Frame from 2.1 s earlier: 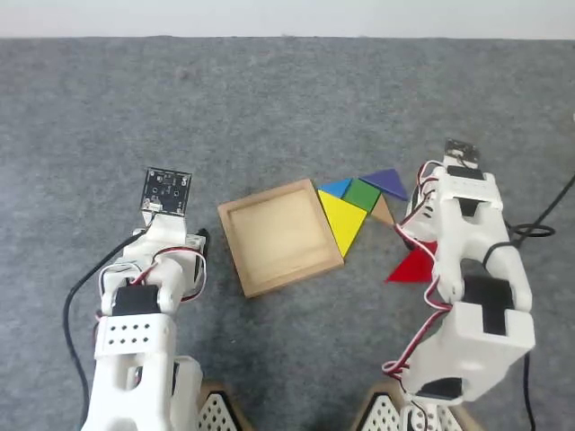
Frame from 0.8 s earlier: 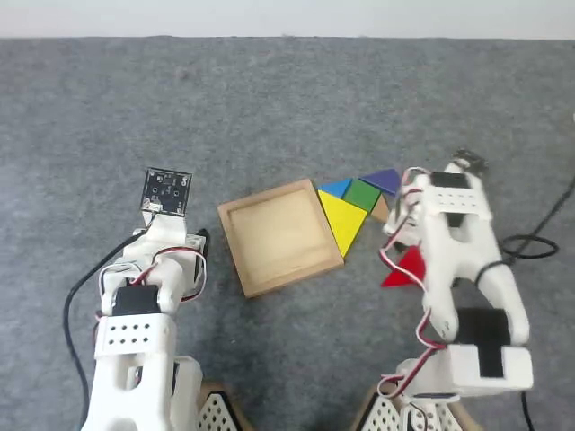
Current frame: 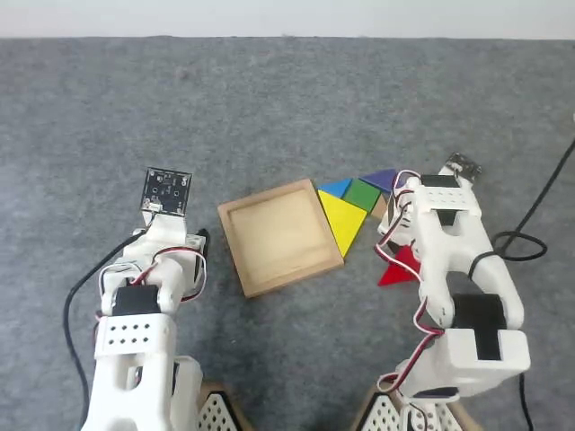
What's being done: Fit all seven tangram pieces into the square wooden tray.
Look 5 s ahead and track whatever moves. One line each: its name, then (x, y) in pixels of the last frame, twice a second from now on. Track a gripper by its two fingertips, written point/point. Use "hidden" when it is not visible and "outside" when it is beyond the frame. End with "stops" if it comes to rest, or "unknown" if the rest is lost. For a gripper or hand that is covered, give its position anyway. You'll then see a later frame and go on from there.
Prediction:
large red triangle: (414, 263) (416, 254) (451, 248) (453, 252) (455, 255) (459, 254) (462, 252) (481, 249) (488, 247) stops
right gripper: (401, 247)/(429, 265) (406, 236)/(433, 256) (439, 230)/(466, 251) (442, 236)/(467, 257) (444, 242)/(469, 263) (444, 246)/(472, 262) (442, 249)/(476, 260) (462, 247)/(494, 255) (470, 245)/(502, 251) (470, 242)/(503, 246) (473, 239)/(504, 242)

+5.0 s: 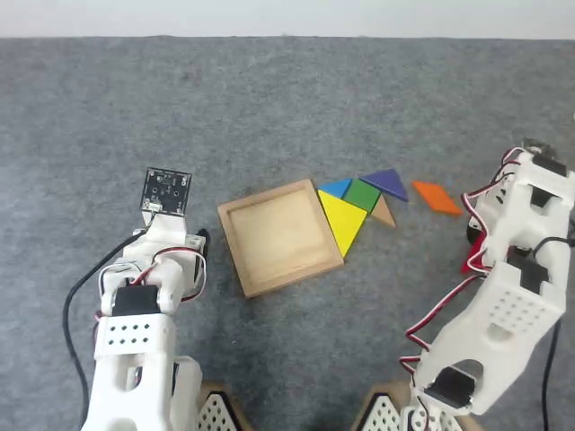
large red triangle: (488, 245) (485, 244) (469, 248) (460, 250) (460, 250) (460, 250) (460, 250) (460, 250) (457, 252) (457, 259) (458, 260)
left gripper: (194, 233)/(203, 232) (194, 233)/(203, 232) (194, 233)/(203, 232) (216, 232)/(225, 232) (251, 234)/(260, 237) (252, 243)/(262, 246) (248, 253)/(257, 256) (208, 248)/(217, 249) (198, 246)/(207, 247) stops
right gripper: (473, 239)/(504, 242) (471, 236)/(503, 240) (463, 226)/(496, 231) (481, 240)/(513, 249) (487, 262)/(517, 273) (451, 248)/(471, 244) (467, 242)/(461, 208) (480, 254)/(460, 213) (477, 261)/(454, 223) (468, 279)/(453, 233) (461, 279)/(457, 233)

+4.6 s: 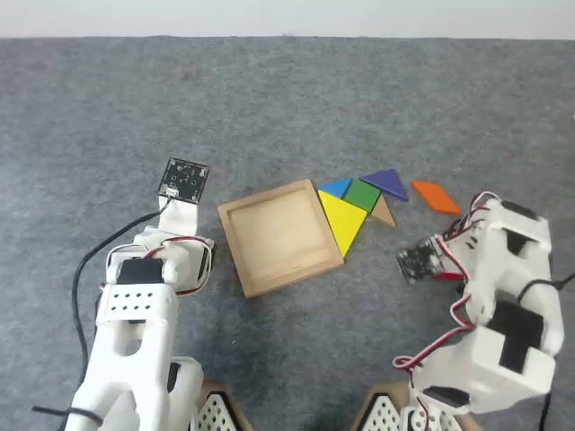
large red triangle: (457, 261) (459, 260) hidden (456, 255) (460, 246) (461, 244) (461, 244) (461, 244) (461, 244) (460, 245) (455, 246)
right gripper: (465, 283)/(453, 234) (460, 278)/(459, 232) (443, 281)/(459, 240) (441, 283)/(459, 242) (432, 260)/(455, 225) (444, 225)/(471, 195) (481, 236)/(496, 199) (479, 261)/(485, 219) (458, 267)/(464, 225) (457, 269)/(462, 227) (462, 266)/(469, 226)

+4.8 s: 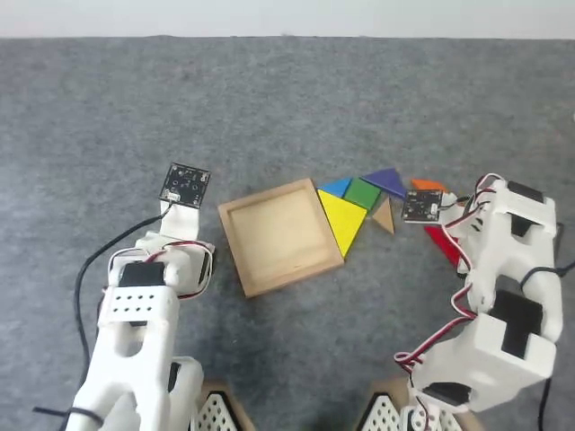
large red triangle: (458, 246) (451, 245) (443, 244) (436, 243) (436, 243) (436, 243) hidden hidden (432, 250) (431, 250) (407, 245)
left gripper: (199, 249)/(208, 250) (199, 249)/(208, 250) (199, 249)/(208, 250) (199, 249)/(208, 250) (199, 250)/(208, 251) (199, 251)/(208, 251) (199, 251)/(208, 251) (199, 251)/(208, 251) (199, 251)/(208, 251) (199, 251)/(208, 251) (186, 249)/(195, 250)
right gripper: (461, 270)/(465, 229) (464, 260)/(474, 222) (466, 251)/(483, 215) (469, 241)/(491, 207) (441, 257)/(463, 222) (416, 272)/(439, 234) (408, 279)/(434, 238) (410, 284)/(430, 239) (418, 285)/(430, 238) (414, 279)/(429, 240) (389, 267)/(407, 234)

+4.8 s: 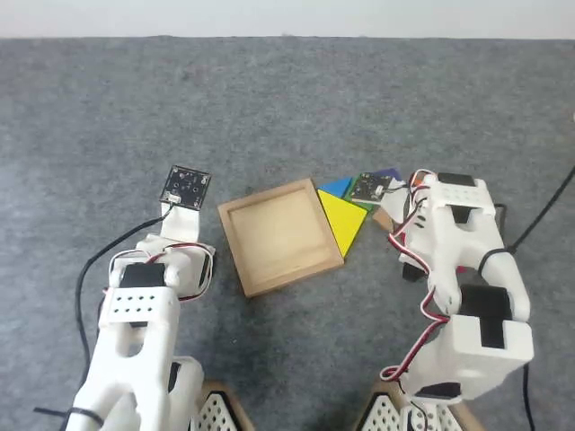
large red triangle: (429, 251) (374, 235) (319, 218) (266, 215) (266, 226) (265, 225) (271, 214) (272, 215) (270, 211) (268, 207) (266, 202)
left gripper: (199, 251)/(208, 251) (165, 248)/(174, 247) (130, 245)/(139, 242) (100, 243)/(109, 240) (100, 243)/(109, 240) (106, 239)/(115, 235) (106, 239)/(115, 235) (106, 239)/(115, 235) (118, 238)/(127, 235) (130, 238)/(139, 235) (142, 237)/(151, 234)
right gripper: (411, 276)/(429, 242) (356, 254)/(376, 224) (300, 233)/(323, 206) (245, 224)/(268, 201) (261, 252)/(261, 214) (276, 251)/(257, 215) (278, 236)/(263, 202) (279, 241)/(263, 203) (324, 227)/(322, 194) (368, 213)/(380, 186) (412, 199)/(438, 177)

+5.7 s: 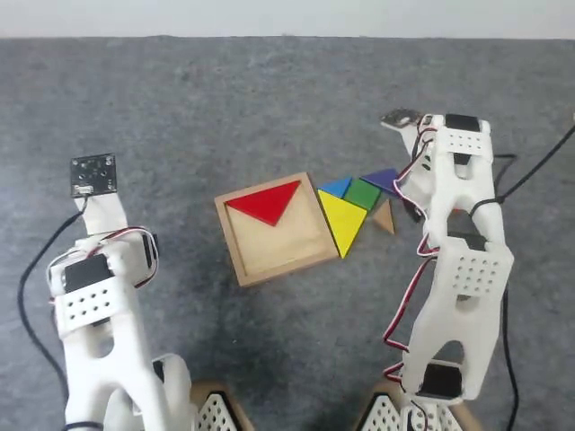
orange parallelogram: hidden (452, 207) (471, 225) hidden (489, 224) (496, 223) (485, 221) (478, 210) (488, 214) (503, 223) (511, 228)
right gripper: (416, 216)/(440, 187) (431, 219)/(462, 200) (459, 236)/(490, 222) (476, 233)/(507, 222) (497, 220)/(525, 217) (521, 236)/(550, 235) (500, 226)/(529, 227) (474, 198)/(504, 203) (474, 197)/(505, 201) (480, 202)/(512, 204) (484, 206)/(516, 207)

